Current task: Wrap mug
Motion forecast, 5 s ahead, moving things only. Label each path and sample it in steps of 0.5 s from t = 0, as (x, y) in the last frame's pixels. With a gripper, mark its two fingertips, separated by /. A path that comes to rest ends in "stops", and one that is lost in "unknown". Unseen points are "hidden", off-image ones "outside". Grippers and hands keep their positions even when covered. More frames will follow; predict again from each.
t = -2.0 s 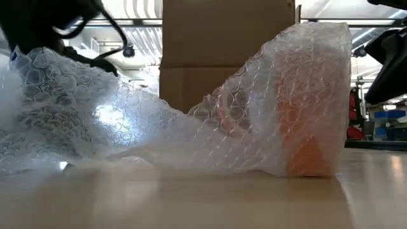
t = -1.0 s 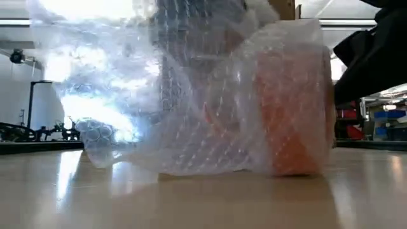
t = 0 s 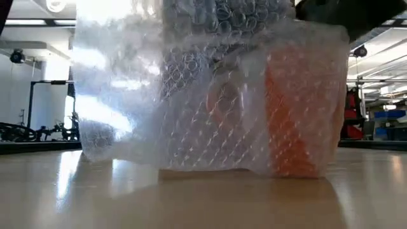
orange mug: (286, 111) (286, 111) (286, 111) (286, 111) (281, 111) (270, 108) (286, 108) (286, 108) (286, 108) (293, 109) (293, 109)
clear bubble wrap sheet: (209, 86) (214, 87) (220, 89) (267, 94) (262, 94) (253, 102) (270, 102) (272, 102) (271, 102) (275, 100) (275, 100)
left gripper: (243, 65)/(249, 61) (204, 62)/(212, 58) (165, 60)/(174, 55) (258, 10)/(262, 5) (245, 50)/(251, 45) (237, 64)/(243, 59) (191, 45)/(198, 41) (256, 32)/(260, 25) (253, 51)/(258, 46) (265, 55)/(270, 50) (265, 55)/(270, 51)
right gripper: (299, 48)/(321, 59) (298, 50)/(317, 58) (298, 51)/(313, 57) (298, 52)/(312, 57) (280, 18)/(293, 23) (280, 54)/(293, 57) (291, 60)/(303, 62) (291, 60)/(303, 62) (291, 60)/(303, 62) (271, 23)/(279, 24) (285, 48)/(294, 49)

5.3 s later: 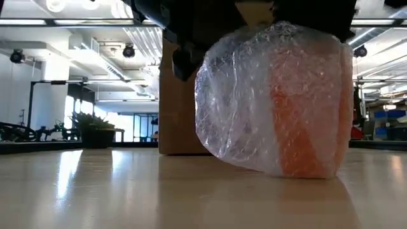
orange mug: (293, 109) (293, 109) (292, 110) (292, 111) (296, 111) (299, 111) (302, 110) (303, 110) (305, 110) (307, 109) (309, 109)
clear bubble wrap sheet: (275, 100) (274, 100) (277, 102) (279, 103) (282, 102) (284, 102) (288, 102) (291, 102) (294, 102) (297, 101) (300, 98)
left gripper: (266, 56)/(271, 52) (265, 56)/(270, 52) (267, 56)/(272, 52) (269, 56)/(274, 51) (270, 55)/(275, 50) (272, 54)/(277, 49) (265, 50)/(270, 44) (256, 45)/(261, 39) (247, 40)/(252, 33) (271, 61)/(276, 56) (277, 65)/(282, 60)
right gripper: (294, 62)/(304, 64) (271, 31)/(280, 33) (286, 28)/(295, 30) (299, 29)/(307, 30) (301, 38)/(309, 39) (304, 47)/(311, 49) (303, 52)/(311, 54) (302, 56)/(311, 58) (302, 60)/(310, 62) (294, 49)/(303, 52) (287, 41)/(295, 44)

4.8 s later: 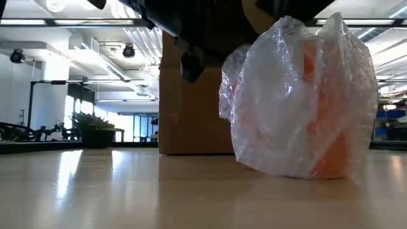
orange mug: (309, 109) (308, 109) (313, 106) (316, 108) (319, 108) (317, 109) (317, 112) (315, 113) (313, 121) (293, 126) (292, 125)
clear bubble wrap sheet: (300, 99) (299, 97) (309, 93) (316, 95) (324, 94) (331, 97) (331, 100) (327, 102) (328, 118) (296, 125) (293, 123)
left gripper: (277, 65)/(282, 60) (277, 65)/(282, 60) (255, 61)/(260, 55) (205, 51)/(211, 43) (275, 50)/(280, 43) (298, 48)/(302, 42) (280, 85)/(286, 75) (279, 94)/(284, 86) (285, 73)/(290, 66) (279, 86)/(286, 78) (250, 99)/(256, 92)
right gripper: (284, 33)/(291, 36) (291, 54)/(300, 56) (308, 57)/(317, 60) (308, 60)/(317, 62) (312, 54)/(321, 56) (308, 38)/(314, 39) (299, 34)/(306, 36) (286, 55)/(299, 57) (294, 100)/(304, 102) (303, 31)/(310, 34) (305, 86)/(316, 88)

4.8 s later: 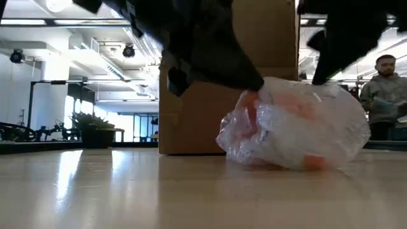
orange mug: (293, 126) (290, 125) (274, 113) (209, 121) (164, 118) (153, 98) (181, 91) (234, 99) (231, 98) (223, 97) (215, 95)
clear bubble wrap sheet: (295, 124) (290, 121) (292, 100) (212, 104) (155, 103) (147, 88) (191, 83) (264, 89) (260, 88) (252, 86) (243, 84)
left gripper: (257, 90)/(263, 83) (239, 113)/(245, 106) (243, 71)/(251, 64) (209, 46)/(218, 40) (177, 36)/(187, 30) (166, 27)/(175, 21) (182, 29)/(191, 23) (217, 38)/(225, 33) (216, 39)/(224, 34) (208, 40)/(216, 35) (200, 41)/(208, 36)
right gripper: (312, 83)/(321, 85) (294, 90)/(310, 93) (343, 119)/(361, 126) (307, 125)/(322, 133) (265, 119)/(277, 126) (256, 116)/(267, 122) (277, 101)/(286, 105) (315, 77)/(324, 81) (307, 68)/(316, 72) (287, 55)/(297, 59) (267, 41)/(277, 46)

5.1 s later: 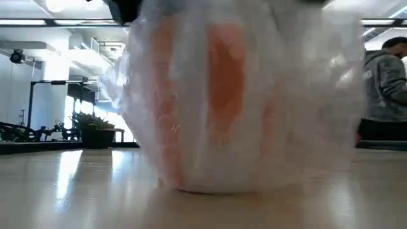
orange mug: (215, 101) (211, 102) (211, 104) (227, 106) (234, 107) (235, 107) (234, 117) (220, 119) (223, 121) (226, 120) (230, 116)
clear bubble wrap sheet: (235, 91) (224, 93) (223, 95) (233, 98) (238, 99) (238, 100) (234, 103) (225, 104) (228, 103) (231, 103) (234, 101)
left gripper: (200, 41)/(208, 36) (194, 46)/(202, 41) (191, 54)/(198, 50) (219, 55)/(227, 51) (231, 56)/(239, 51) (235, 56)/(242, 51) (217, 48)/(225, 43) (202, 61)/(209, 56) (207, 70)/(214, 65) stops
right gripper: (264, 41)/(273, 46) (251, 45)/(261, 49) (254, 48)/(264, 52) (240, 37)/(249, 41) (245, 31)/(253, 35) (248, 52)/(257, 56) (273, 80)/(286, 84) (265, 78)/(276, 82) (251, 61)/(261, 64) (248, 57)/(257, 61) (230, 45)/(240, 48)

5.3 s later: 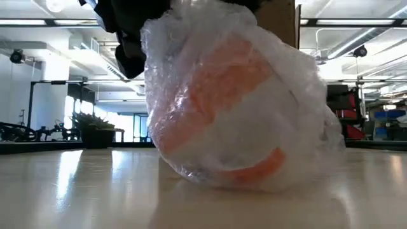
orange mug: (232, 113) (218, 111) (204, 108) (194, 108) (189, 109) (181, 107) (183, 109) (184, 110) (187, 110) (193, 110) (199, 110)
clear bubble wrap sheet: (237, 99) (215, 97) (194, 94) (180, 93) (178, 94) (169, 94) (171, 97) (172, 99) (179, 99) (188, 99) (195, 98)
left gripper: (203, 67)/(211, 62) (169, 72)/(185, 65) (135, 77)/(159, 69) (127, 75)/(151, 67) (158, 62)/(172, 57) (154, 65)/(166, 60) (147, 39)/(162, 36) (130, 42)/(143, 36) (144, 59)/(156, 53) (163, 64)/(174, 59) (167, 65)/(178, 60)
right gripper: (219, 37)/(229, 41) (225, 38)/(234, 41) (231, 39)/(240, 42) (236, 43)/(245, 46) (240, 52)/(251, 56) (211, 46)/(222, 50) (215, 51)/(225, 54) (219, 54)/(230, 57) (221, 54)/(231, 57) (228, 52)/(238, 56) (237, 50)/(247, 53)

